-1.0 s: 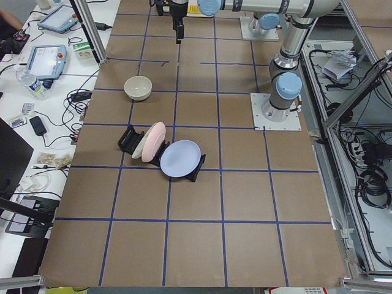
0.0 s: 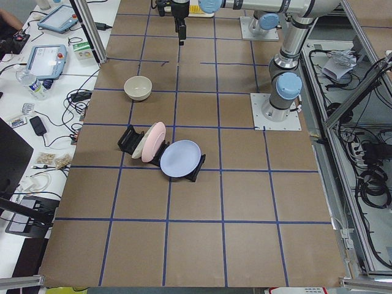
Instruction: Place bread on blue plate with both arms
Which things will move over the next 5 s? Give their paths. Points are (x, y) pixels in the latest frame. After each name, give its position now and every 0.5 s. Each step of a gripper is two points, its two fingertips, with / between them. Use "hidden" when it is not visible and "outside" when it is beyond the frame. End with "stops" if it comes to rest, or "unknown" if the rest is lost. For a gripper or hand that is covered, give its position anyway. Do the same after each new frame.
blue plate: (181, 158) (181, 158) (181, 158) (181, 158) (181, 158) (181, 158) (180, 158) (179, 158) (176, 158) (178, 154) (183, 148)
right gripper: (181, 45)/(183, 40) (183, 64)/(186, 58) (187, 89)/(190, 83) (193, 125)/(198, 119) (194, 146)/(199, 139) (195, 165)/(201, 158) (195, 170)/(201, 163) (195, 168)/(200, 162) (195, 167)/(199, 162) (198, 160)/(201, 157) (202, 151)/(205, 148)

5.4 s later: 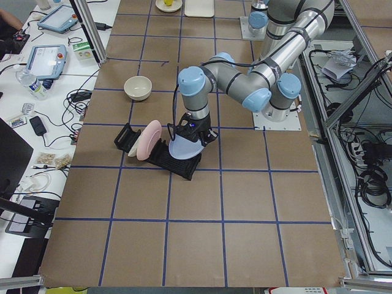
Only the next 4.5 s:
blue plate: (187, 143) (180, 114) (172, 85) (165, 55) (168, 56) (172, 60) stops
yellow ridged bread: hidden hidden hidden hidden hidden (192, 19) (188, 30) (182, 47) (175, 53) (174, 58)
right gripper: (206, 143)/(209, 140) (195, 118)/(197, 116) (184, 94)/(186, 91) (173, 69)/(174, 67) (173, 69)/(174, 66) (173, 71)/(174, 68) (173, 67)/(173, 63) (172, 60)/(172, 54) (175, 48)/(177, 42) (180, 45)/(182, 39)
left gripper: outside outside outside outside outside (190, 21)/(192, 17) (186, 33)/(188, 29) (181, 49)/(182, 45) (174, 55)/(176, 50) (169, 52)/(172, 46)

